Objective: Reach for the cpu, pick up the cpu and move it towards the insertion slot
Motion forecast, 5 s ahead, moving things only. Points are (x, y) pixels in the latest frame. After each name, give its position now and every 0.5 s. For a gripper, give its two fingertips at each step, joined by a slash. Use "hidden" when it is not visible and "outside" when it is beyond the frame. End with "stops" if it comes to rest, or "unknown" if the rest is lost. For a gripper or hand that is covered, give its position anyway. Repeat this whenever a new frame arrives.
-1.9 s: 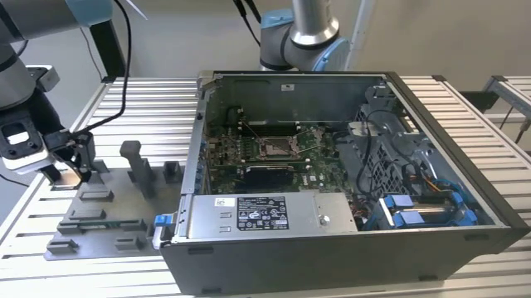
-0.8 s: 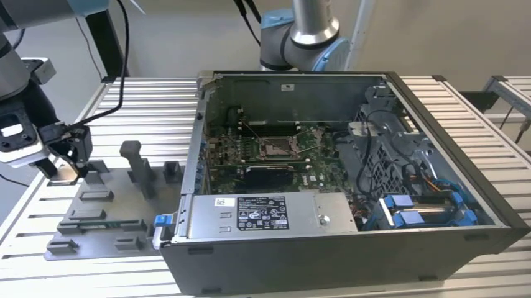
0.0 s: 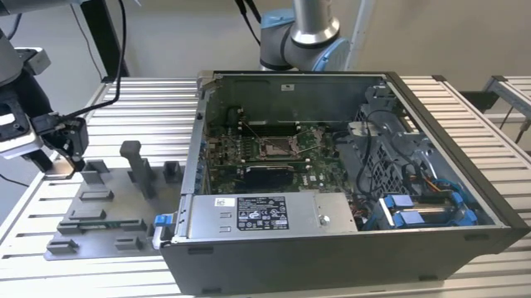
square metal CPU: (60, 168) (58, 167) (57, 166) (56, 166) (56, 165) (56, 164) (55, 163) (53, 161) (51, 159) (49, 156) (46, 151)
gripper: (71, 167)/(71, 167) (69, 166)/(69, 166) (69, 165)/(69, 165) (68, 164)/(68, 164) (68, 163)/(68, 163) (67, 163)/(67, 163) (67, 162)/(67, 162) (66, 160)/(66, 160) (63, 157)/(63, 157) (61, 154)/(61, 154) (59, 150)/(59, 150)

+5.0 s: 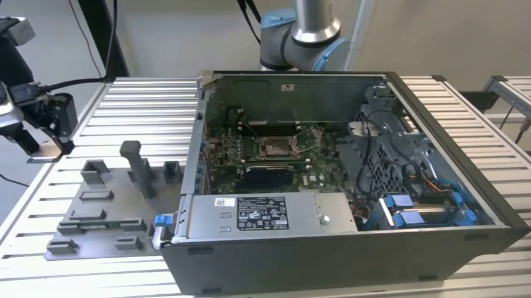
square metal CPU: (46, 151) (42, 148) (39, 143) (35, 139) (32, 136) (30, 133) (28, 130) (26, 127) stops
gripper: (59, 150)/(59, 150) (56, 146)/(56, 146) (53, 142)/(53, 142) (50, 137)/(50, 137) (47, 134)/(47, 134) (45, 130)/(45, 130) (42, 127)/(42, 127) (41, 125)/(41, 125) stops

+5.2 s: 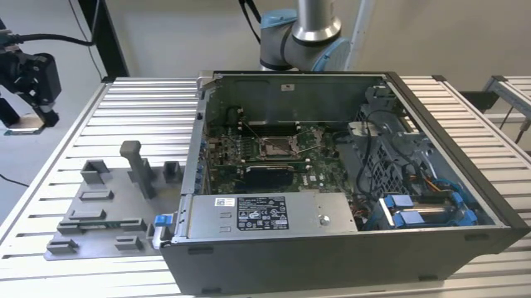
square metal CPU: (26, 124) (29, 124) (34, 124) (38, 123) (43, 123) (47, 123) (52, 123) (56, 123) (61, 123) (66, 123) (71, 123)
gripper: (41, 123)/(41, 123) (45, 122)/(45, 122) (49, 122)/(49, 122) (53, 122)/(53, 122) (57, 122)/(57, 122) (62, 122)/(62, 122) (66, 122)/(66, 122) (71, 122)/(71, 122) (76, 122)/(76, 122) (81, 122)/(81, 122) (86, 121)/(86, 121)

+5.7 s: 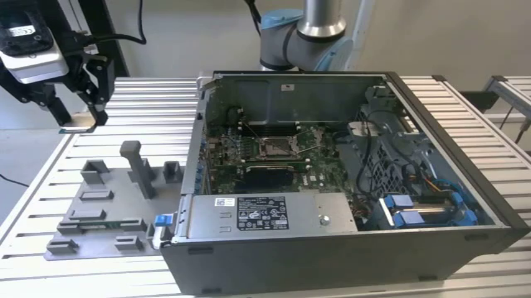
square metal CPU: (78, 123) (83, 123) (89, 122) (94, 122) (99, 122) (104, 121) (109, 121) (114, 121) (119, 121) (125, 121) (132, 121)
gripper: (92, 121)/(92, 121) (97, 121)/(97, 121) (102, 121)/(102, 121) (106, 121)/(106, 121) (111, 121)/(111, 121) (116, 121)/(116, 121) (121, 121)/(121, 121) (125, 121)/(125, 121) (130, 120)/(130, 120) (135, 120)/(135, 120) (141, 120)/(141, 120)

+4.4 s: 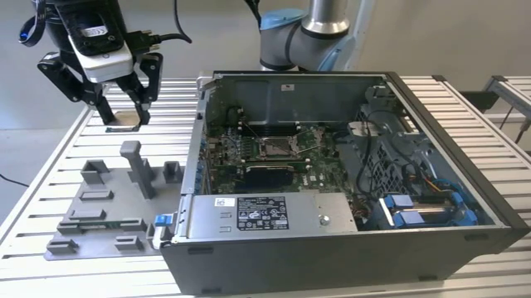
square metal CPU: (124, 121) (131, 121) (138, 120) (146, 120) (153, 120) (162, 120) (171, 119) (175, 119) (179, 119) (185, 119) (191, 118)
gripper: (134, 120)/(134, 120) (139, 120)/(139, 120) (146, 120)/(146, 120) (155, 120)/(155, 120) (162, 120)/(162, 120) (171, 119)/(171, 119) (178, 119)/(178, 119) (183, 119)/(183, 119) (188, 119)/(188, 119) (192, 119)/(192, 119) (199, 119)/(199, 119)

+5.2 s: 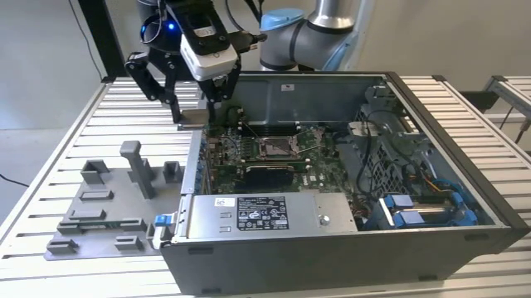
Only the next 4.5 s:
square metal CPU: (193, 118) (201, 118) (209, 118) (217, 118) (225, 118) (235, 118) (245, 118) (255, 117) (265, 116) (275, 116)
gripper: (203, 119)/(203, 119) (211, 119)/(211, 119) (218, 119)/(218, 119) (226, 118)/(226, 118) (232, 118)/(232, 118) (239, 118)/(239, 118) (249, 118)/(249, 118) (261, 118)/(261, 118) (270, 117)/(270, 117) (278, 116)/(278, 116)

